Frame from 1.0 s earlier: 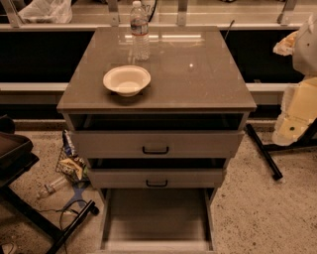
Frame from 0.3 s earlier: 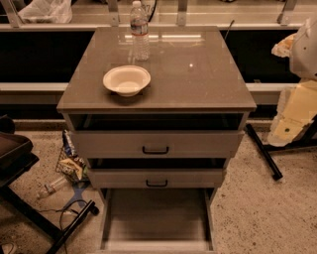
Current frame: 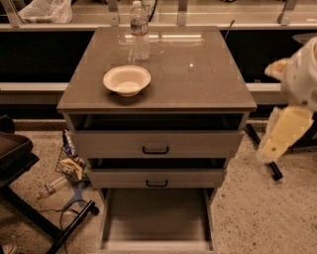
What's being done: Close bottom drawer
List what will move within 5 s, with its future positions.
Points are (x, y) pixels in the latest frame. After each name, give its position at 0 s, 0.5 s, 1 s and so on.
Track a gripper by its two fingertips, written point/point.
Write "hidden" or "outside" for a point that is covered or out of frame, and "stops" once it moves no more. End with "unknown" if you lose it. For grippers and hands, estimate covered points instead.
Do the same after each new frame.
robot gripper: (265, 72)/(262, 159) (258, 110)/(249, 189) (249, 145)/(236, 218) (246, 166)/(231, 235) (247, 172)/(231, 238) (240, 199)/(229, 252) (228, 231)/(225, 252) (220, 252)/(222, 252) outside outside outside

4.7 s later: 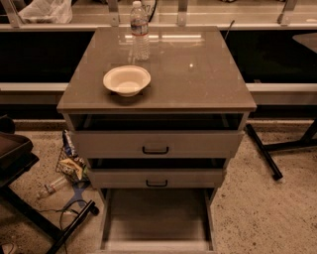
grey drawer with black handle: (157, 225) (157, 223) (157, 221) (157, 218) (157, 213) (157, 210) (157, 206) (157, 201) (157, 199) (157, 198) (157, 194)
robot gripper: outside outside outside (191, 252)/(192, 252) (184, 252)/(184, 252) (180, 243)/(180, 246) (177, 236)/(177, 240) (174, 228)/(174, 231) (173, 225)/(173, 228) (173, 222)/(173, 225) (174, 215)/(174, 218)

